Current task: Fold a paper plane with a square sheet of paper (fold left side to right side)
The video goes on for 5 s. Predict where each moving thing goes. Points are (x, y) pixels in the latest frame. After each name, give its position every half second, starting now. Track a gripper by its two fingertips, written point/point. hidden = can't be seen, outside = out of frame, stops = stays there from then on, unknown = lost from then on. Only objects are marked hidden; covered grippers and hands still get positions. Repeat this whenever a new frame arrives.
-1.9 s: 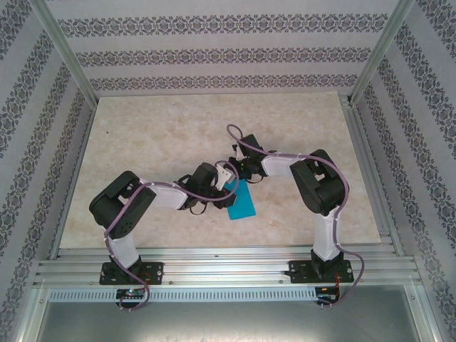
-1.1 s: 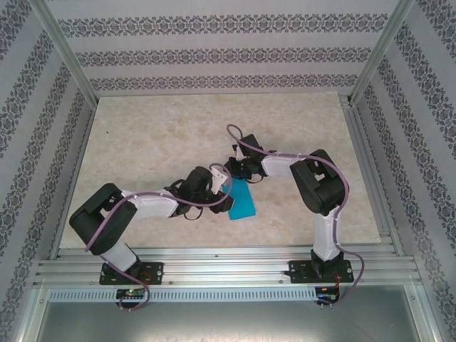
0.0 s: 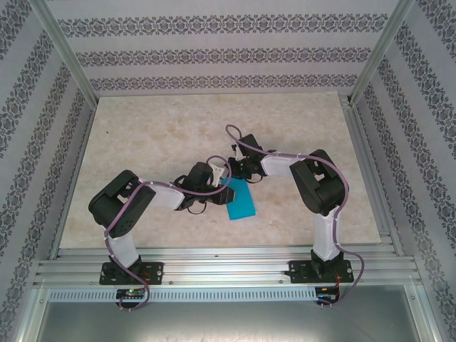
robot's left gripper: (230, 195)/(234, 196) (230, 197)/(234, 198) (230, 199)/(235, 200) (230, 208)/(235, 209) (232, 211)/(237, 213) (232, 219)/(237, 221) (226, 230)/(231, 233) (213, 197)/(220, 197) (229, 195)/(234, 195) (228, 197)/(233, 197) (227, 198)/(232, 198)
robot's right gripper: (224, 174)/(226, 174) (224, 174)/(226, 174) (225, 174)/(226, 174) (225, 174)/(226, 174) (224, 174)/(226, 174) (224, 174)/(226, 175) (224, 174)/(226, 174) (231, 160)/(239, 161) (251, 199)/(260, 201) (249, 209)/(258, 212) (248, 211)/(257, 214)

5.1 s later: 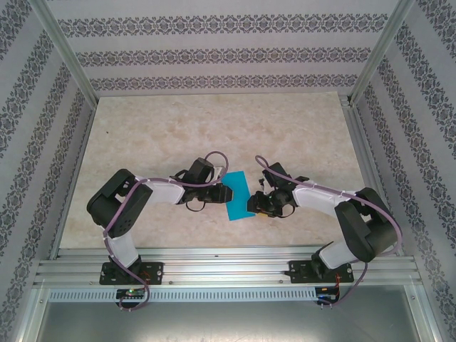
robot's right gripper: (248, 211)/(257, 214) (247, 211)/(254, 214) (243, 209)/(251, 212) (245, 208)/(253, 210) (245, 206)/(253, 208) (243, 207)/(252, 209) (241, 207)/(249, 209) (243, 209)/(252, 210) (247, 212)/(256, 213) stops

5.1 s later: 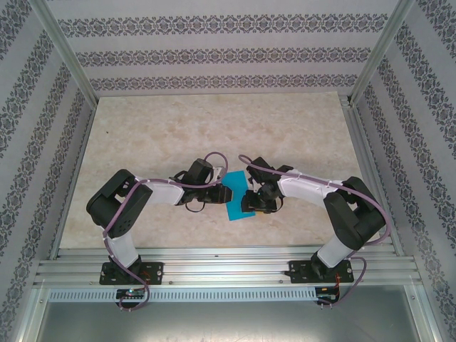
robot's left gripper: (227, 198)/(232, 198) (227, 198)/(232, 198) (227, 198)/(232, 198) (227, 198)/(232, 198) (227, 198)/(232, 198) (227, 198)/(232, 198) (227, 198)/(232, 198) (227, 198)/(232, 198) (220, 196)/(226, 197) (230, 212)/(237, 216) (237, 212)/(245, 215)
robot's right gripper: (245, 212)/(255, 213) (244, 210)/(254, 211) (244, 211)/(255, 212) (245, 212)/(254, 212) (245, 212)/(256, 212) (245, 212)/(255, 213) (245, 212)/(254, 213) (241, 207)/(248, 208) (242, 206)/(248, 207) (239, 202)/(247, 205) (238, 199)/(246, 203)

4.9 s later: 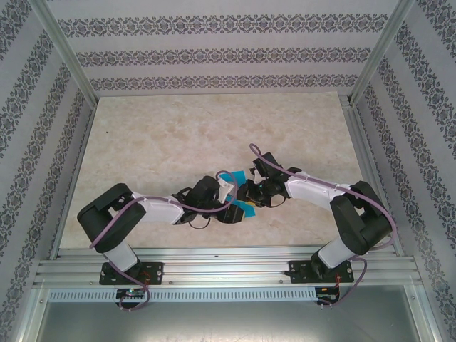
robot's left gripper: (236, 213)/(244, 216) (239, 207)/(243, 209) (240, 208)/(240, 208) (233, 209)/(233, 209) (233, 205)/(233, 205) (230, 205)/(231, 205) (227, 204)/(227, 204) stops
robot's right gripper: (238, 199)/(245, 203) (238, 200)/(246, 203) (240, 194)/(249, 197) (250, 203)/(252, 204) (244, 211)/(246, 212) stops

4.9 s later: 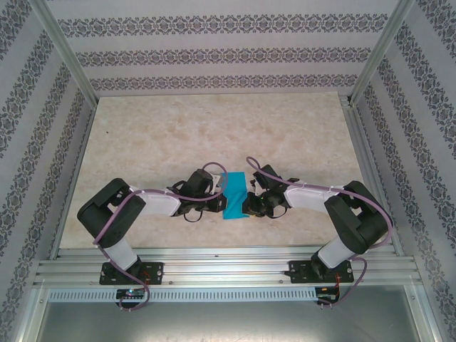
robot's left gripper: (224, 204)/(226, 204) (224, 204)/(226, 204) (224, 204)/(225, 204) (224, 204)/(225, 204) (225, 204)/(225, 204) (225, 204)/(225, 204) (219, 202)/(223, 202) (225, 207)/(226, 208) (227, 210)/(229, 210) (227, 213)/(228, 213) (227, 214)/(228, 214)
robot's right gripper: (243, 213)/(245, 214) (242, 212)/(246, 213) (236, 200)/(238, 201) (231, 202)/(233, 203) (232, 204)/(234, 205) (233, 206)/(235, 206) (232, 206)/(234, 206) (231, 205)/(233, 206) (231, 205)/(233, 206) (231, 205)/(233, 206) (236, 201)/(238, 202)

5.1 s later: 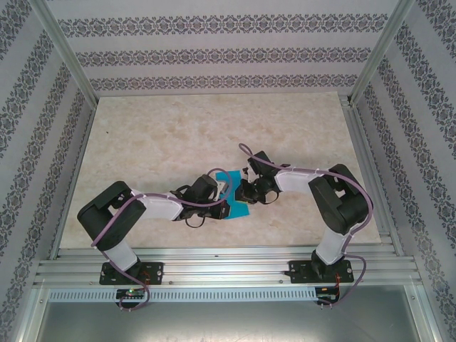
robot's left gripper: (227, 214)/(228, 214) (227, 214)/(228, 214) (228, 214)/(229, 214) (225, 216)/(227, 216) (222, 222)/(224, 222) (215, 230)/(215, 230) (226, 212)/(227, 212) (229, 214)/(230, 214) (228, 216)/(228, 216) (224, 224)/(224, 225) (208, 205)/(212, 205)
robot's right gripper: (237, 200)/(239, 200) (247, 188)/(249, 189) (237, 198)/(239, 198) (234, 198)/(237, 199) (234, 198)/(236, 199) (234, 198)/(236, 199) (234, 198)/(236, 199) (233, 199)/(236, 199) (233, 198)/(235, 199) (233, 198)/(235, 199) (238, 188)/(243, 190)

